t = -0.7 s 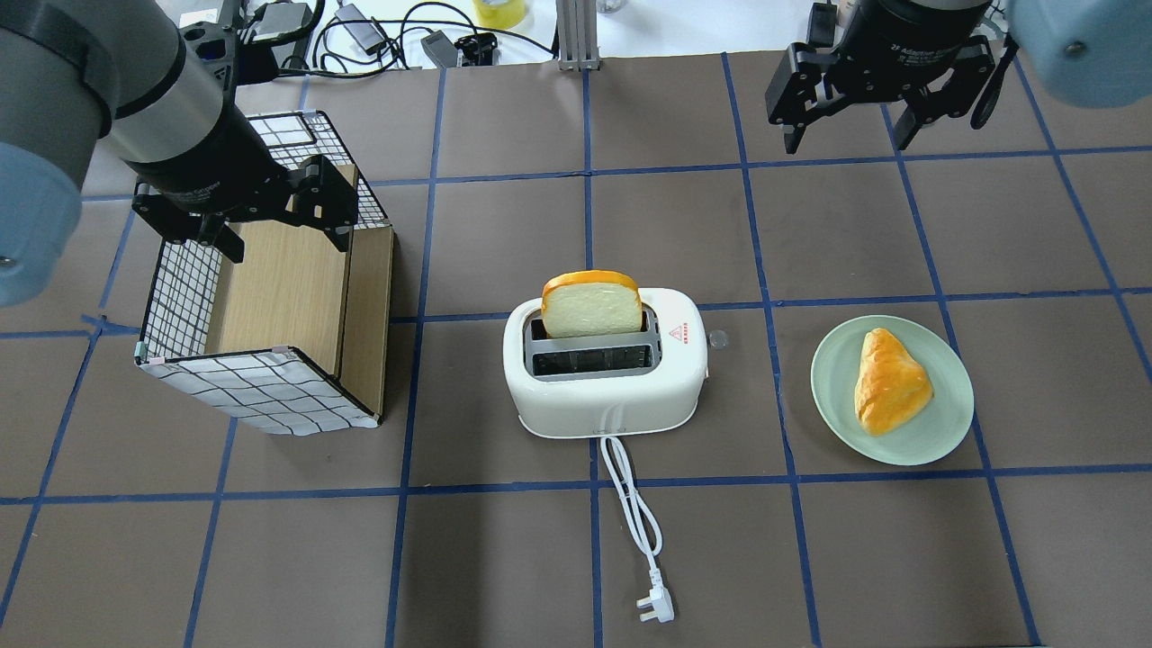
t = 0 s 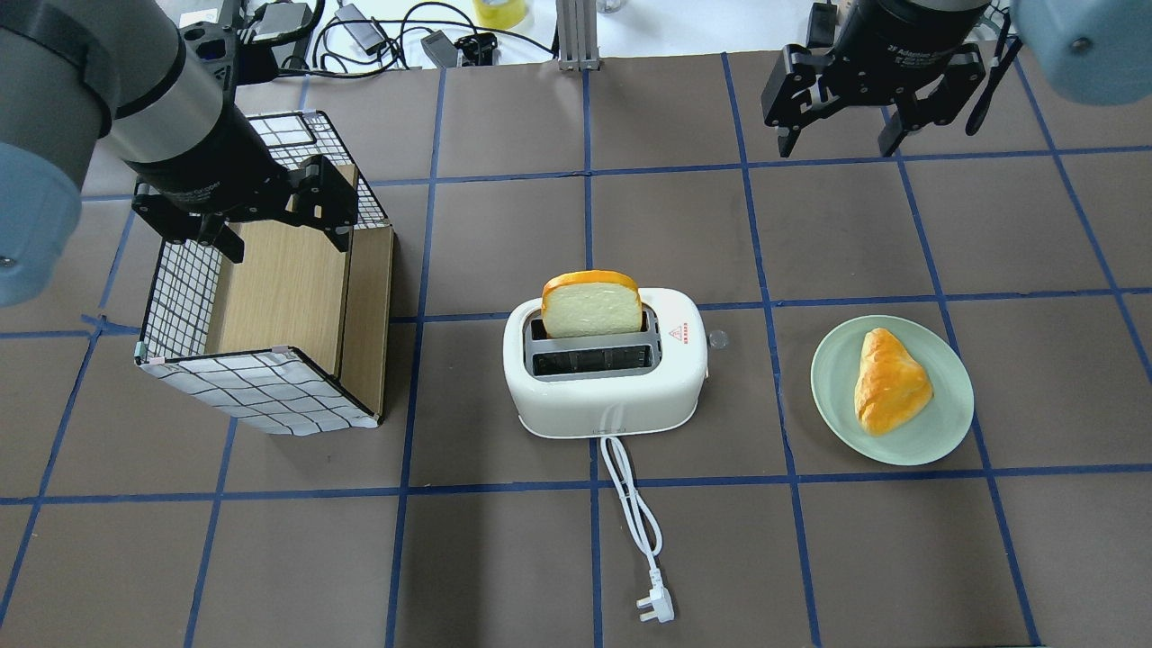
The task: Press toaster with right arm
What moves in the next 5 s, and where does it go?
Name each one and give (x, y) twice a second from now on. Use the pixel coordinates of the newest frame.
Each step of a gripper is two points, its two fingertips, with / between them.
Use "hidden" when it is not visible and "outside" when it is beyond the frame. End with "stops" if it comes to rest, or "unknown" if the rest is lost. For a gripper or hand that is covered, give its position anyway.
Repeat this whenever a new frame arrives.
robot's right gripper: (785, 155)/(878, 156) (780, 189)/(801, 193) (758, 239)/(758, 239) (744, 298)/(744, 298) (723, 327)/(724, 327) (714, 330)/(714, 330) (714, 338)/(715, 338) (717, 345)/(717, 345) (716, 348)/(716, 349) stops

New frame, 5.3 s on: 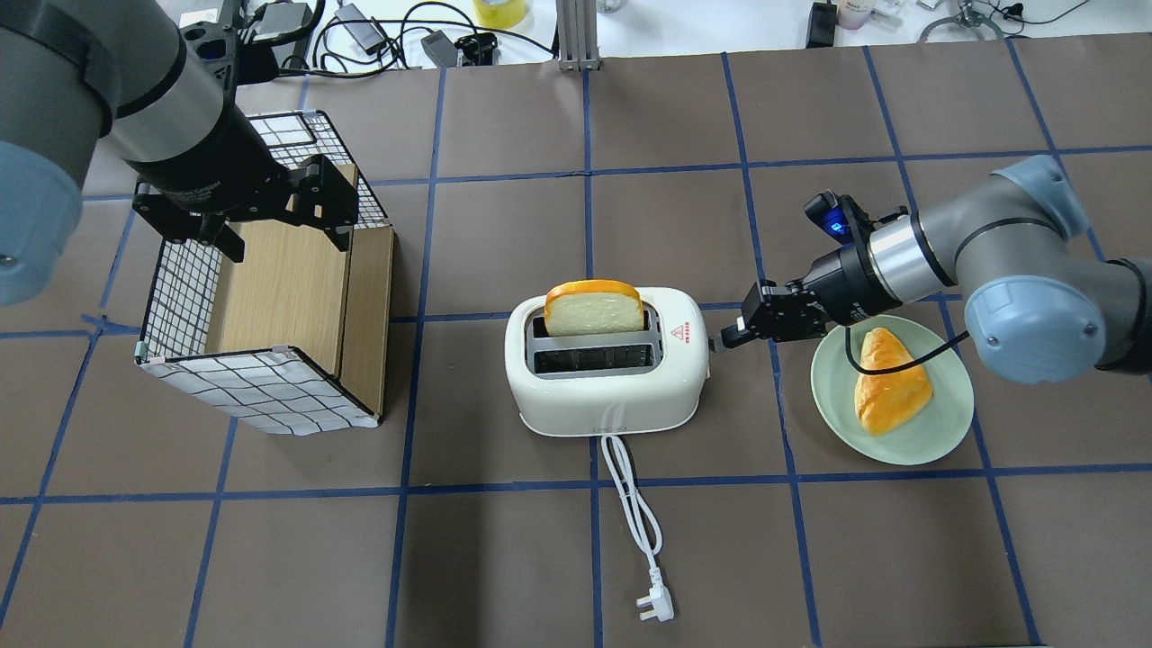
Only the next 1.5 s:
robot's right gripper: (725, 343)/(726, 344) (760, 302)/(761, 302) (842, 230)/(842, 230) (867, 172)/(870, 172)

